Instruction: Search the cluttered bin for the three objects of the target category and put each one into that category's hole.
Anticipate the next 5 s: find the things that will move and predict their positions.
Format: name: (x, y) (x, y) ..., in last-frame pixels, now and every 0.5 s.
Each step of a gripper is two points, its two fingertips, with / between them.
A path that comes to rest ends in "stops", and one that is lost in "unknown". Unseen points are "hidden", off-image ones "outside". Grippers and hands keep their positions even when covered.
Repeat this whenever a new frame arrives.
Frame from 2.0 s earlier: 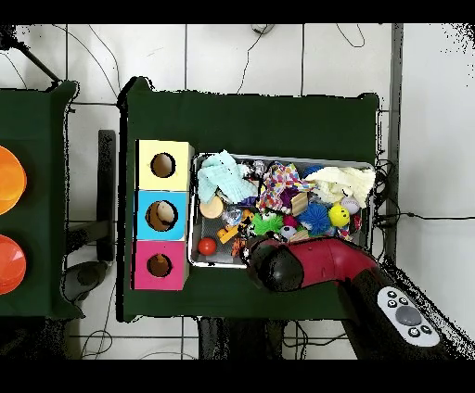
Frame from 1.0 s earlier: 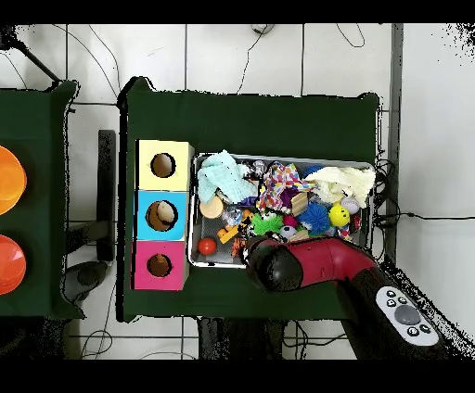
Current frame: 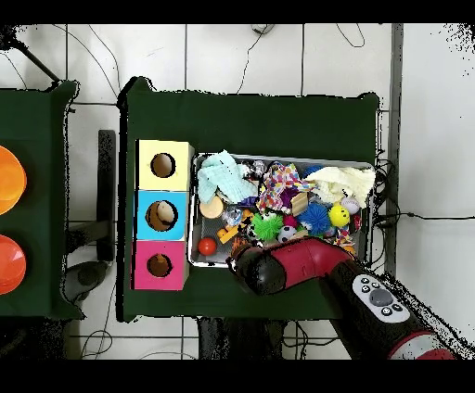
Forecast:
gripper: (237, 256)/(247, 247) (237, 256)/(247, 247) (237, 256)/(248, 247) (237, 256)/(248, 247) (237, 256)/(247, 247) (237, 250)/(248, 242) (237, 242)/(248, 233) (236, 239)/(248, 231) (237, 238)/(249, 230) (241, 238)/(252, 230) (234, 244)/(245, 236)

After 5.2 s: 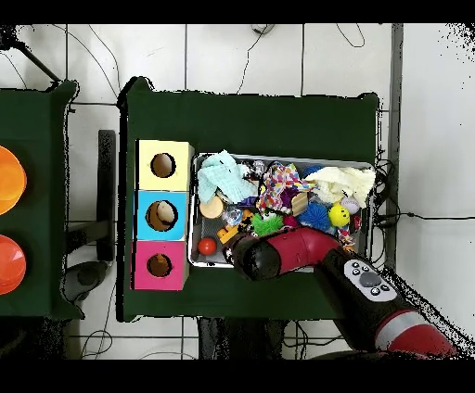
gripper: (231, 247)/(241, 239) (229, 250)/(239, 241) (229, 249)/(240, 241) (234, 249)/(245, 241) (239, 248)/(250, 240) (239, 248)/(250, 240) (239, 248)/(250, 240) (245, 244)/(245, 244) (246, 244)/(246, 244) (246, 244)/(246, 244) (241, 247)/(249, 241)

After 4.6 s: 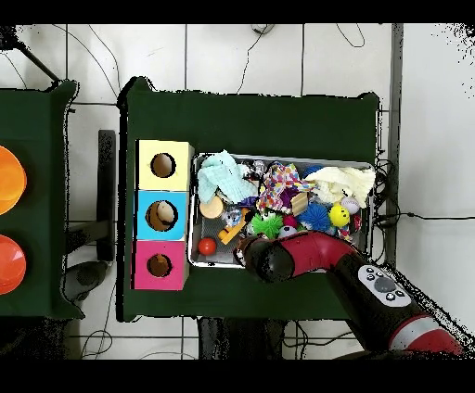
gripper: (246, 244)/(246, 244) (239, 248)/(250, 240) (239, 248)/(250, 240) (238, 248)/(248, 240) (237, 247)/(247, 239) (237, 247)/(247, 239) (240, 244)/(240, 244) (240, 243)/(240, 243) (241, 243)/(241, 243) (246, 239)/(246, 239) (260, 233)/(260, 233)

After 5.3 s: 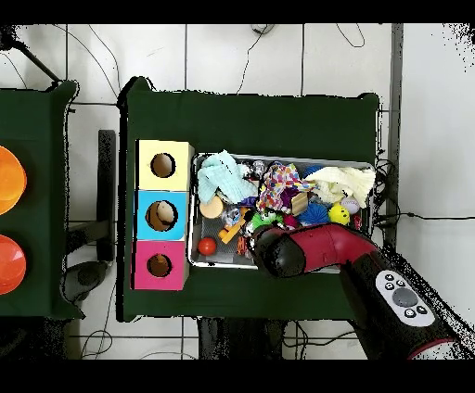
gripper: (262, 231)/(262, 231) (257, 235)/(268, 227) (256, 236)/(267, 228) (250, 238)/(260, 229) (246, 236)/(256, 228) (247, 237)/(257, 228) (249, 237)/(260, 229) (260, 244)/(272, 236) (261, 245)/(273, 237) (250, 246)/(261, 237) (250, 246)/(260, 237)

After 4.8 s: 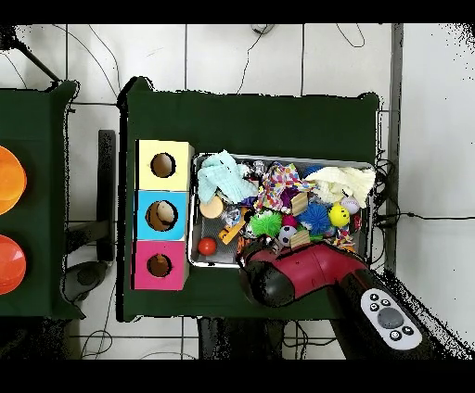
gripper: (249, 246)/(259, 236) (250, 248)/(261, 239) (248, 253)/(258, 243) (245, 258)/(255, 248) (240, 258)/(250, 248) (244, 258)/(254, 248) (255, 258)/(266, 249) (259, 259)/(269, 250) (248, 260)/(258, 250) (243, 261)/(252, 251) (241, 264)/(251, 254)

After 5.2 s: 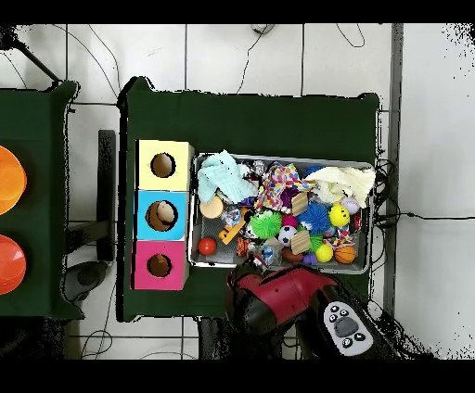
gripper: (241, 264)/(251, 254) (242, 264)/(251, 254) (242, 264)/(251, 254) (242, 264)/(252, 255) (242, 264)/(253, 256) (242, 264)/(253, 255) (247, 259)/(259, 252) (248, 258)/(260, 250) (241, 258)/(254, 250) (247, 263)/(259, 254) (250, 273)/(262, 264)

